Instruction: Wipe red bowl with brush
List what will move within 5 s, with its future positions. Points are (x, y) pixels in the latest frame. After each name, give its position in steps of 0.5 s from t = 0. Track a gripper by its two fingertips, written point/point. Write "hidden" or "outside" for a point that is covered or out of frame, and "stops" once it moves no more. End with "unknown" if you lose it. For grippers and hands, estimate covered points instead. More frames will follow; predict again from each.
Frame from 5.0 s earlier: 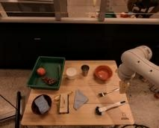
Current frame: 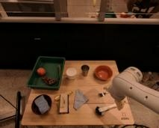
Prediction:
robot's right gripper: (119, 109)/(106, 91) (120, 111)/(106, 94) (120, 115)/(105, 98) (120, 118)/(105, 102) (120, 120)/(104, 104) (118, 118)/(103, 103) (117, 118)/(105, 102) (118, 119)/(108, 102) (117, 117)/(109, 104) (114, 112)/(113, 109) (115, 110)/(114, 109)

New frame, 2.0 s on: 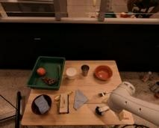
white brush with black bristles: (110, 107) (110, 107) (110, 107) (110, 107) (110, 108) (112, 109) (113, 108) (112, 104) (112, 100) (111, 95) (110, 91)
robot's right gripper: (120, 120)/(104, 104) (118, 118)/(103, 103) (117, 118)/(105, 102) (118, 119)/(108, 102) (117, 117)/(109, 104) (114, 112)/(113, 109) (115, 110)/(114, 109) (115, 108)/(114, 107) (115, 107)/(112, 103) (113, 101)/(112, 100) (113, 95)/(111, 94)

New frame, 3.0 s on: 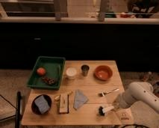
white brush with black bristles: (113, 108) (112, 104) (112, 100) (111, 95) (110, 91) (109, 87) (109, 83) (108, 79) (107, 75) (106, 71) (106, 67)
robot's right gripper: (115, 110)/(114, 109) (115, 108)/(114, 107) (115, 107)/(112, 103) (113, 101)/(112, 100) (113, 95)/(111, 94) (111, 91)/(110, 89) (109, 86)/(108, 85) (107, 81)/(106, 79) (106, 78)/(106, 77) (106, 74)/(106, 72) (106, 71)/(106, 69)

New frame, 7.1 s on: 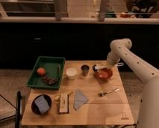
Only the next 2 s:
white brush with black bristles: (108, 66) (110, 68) (111, 70) (114, 71) (116, 71)
robot's right gripper: (108, 70)/(108, 69) (110, 71)/(109, 70) (111, 73)/(111, 72) (114, 75)/(114, 73) (116, 73)/(116, 72)

